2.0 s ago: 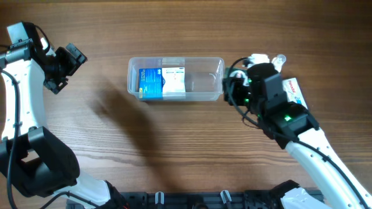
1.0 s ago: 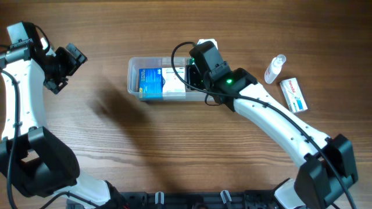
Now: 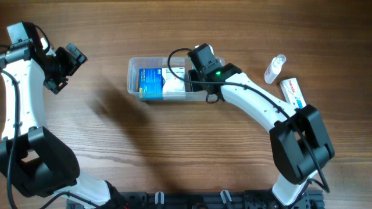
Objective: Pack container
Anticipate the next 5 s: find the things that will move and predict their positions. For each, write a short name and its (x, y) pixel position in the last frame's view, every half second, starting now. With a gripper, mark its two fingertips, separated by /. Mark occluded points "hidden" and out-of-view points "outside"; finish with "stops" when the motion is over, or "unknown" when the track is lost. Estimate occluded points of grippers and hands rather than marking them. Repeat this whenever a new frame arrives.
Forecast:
robot's right gripper: (194, 78)/(210, 75) (193, 80)/(209, 77) (191, 82)/(206, 80) (188, 83)/(206, 81) (187, 83)/(205, 80) (197, 59)/(219, 56) (276, 57)/(311, 63) (300, 78)/(332, 87) (286, 89)/(314, 92) (280, 94)/(307, 96) (282, 99)/(300, 101)

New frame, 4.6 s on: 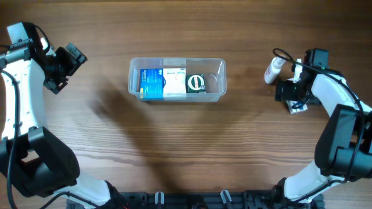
white Panadol box: (294, 95) (291, 96) (290, 93) (290, 86) (268, 75) (209, 65) (160, 71) (163, 72) (167, 73) (170, 76) (170, 76)
robot's right gripper: (278, 96)/(305, 99) (282, 100)/(300, 102) (282, 103)/(296, 106) (286, 100)/(297, 102) (269, 84)/(282, 84) (202, 74)/(213, 66) (163, 83)/(170, 73) (170, 78)/(174, 66) (174, 77)/(177, 65) (170, 86)/(175, 66) (173, 70)/(177, 64)

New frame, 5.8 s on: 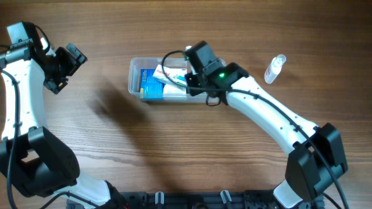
white Panadol box: (171, 77) (171, 77) (171, 77) (171, 77) (171, 77) (171, 77) (169, 76) (167, 76) (165, 75) stops
robot's right gripper: (196, 78)/(196, 78) (199, 77)/(199, 77) (200, 82)/(200, 82) (189, 60)/(189, 60) (190, 71)/(191, 71) (197, 81)/(197, 81) (189, 85)/(189, 85) (187, 79)/(188, 79) (184, 75)/(192, 76) (203, 59)/(213, 59) (276, 53)/(293, 58)

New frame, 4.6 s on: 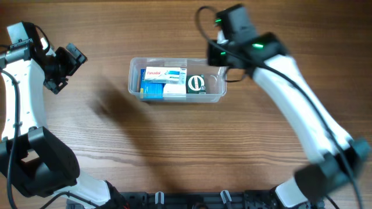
small white bottle with clear cap: hidden (274, 69) (274, 69) (274, 69) (274, 69) (274, 69) (274, 69) (274, 69) (274, 69) (274, 66) (238, 63)
robot's right gripper: (209, 54)/(220, 54) (282, 53)/(299, 58) (286, 55)/(306, 60) (282, 61)/(304, 65) (271, 59)/(293, 61) (266, 68)/(285, 69) (266, 64)/(284, 65) (267, 64)/(284, 65) (270, 67)/(278, 68) (272, 64)/(279, 64) (234, 56)/(242, 55)

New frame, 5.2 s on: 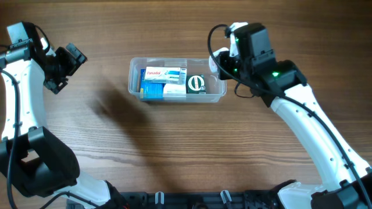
small white bottle with clear cap: (219, 61) (212, 75) stops
robot's right gripper: (218, 59)/(226, 58) (208, 72)/(216, 70) (209, 73)/(216, 71) (208, 73)/(216, 72) (207, 75)/(216, 73) (203, 76)/(219, 74) (200, 66)/(216, 64) (217, 49)/(240, 47) (276, 87)/(319, 90) (328, 157)/(363, 160) (317, 176)/(346, 158)

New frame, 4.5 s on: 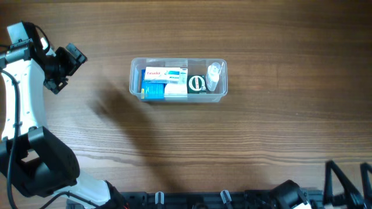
robot's left gripper: (68, 81)/(87, 60) (68, 81)/(87, 60) (68, 81)/(87, 60) (68, 81)/(87, 60) (68, 81)/(87, 60) (68, 81)/(87, 60) (68, 81)/(87, 60) (68, 81)/(87, 60) (68, 81)/(87, 60) (68, 81)/(87, 60) (70, 67)/(94, 47)
robot's right gripper: (328, 157)/(363, 160) (317, 176)/(346, 158) (235, 135)/(255, 114) (226, 130)/(245, 114) (222, 130)/(242, 116) (222, 130)/(242, 116) (247, 113)/(271, 107) (253, 111)/(285, 104) stops

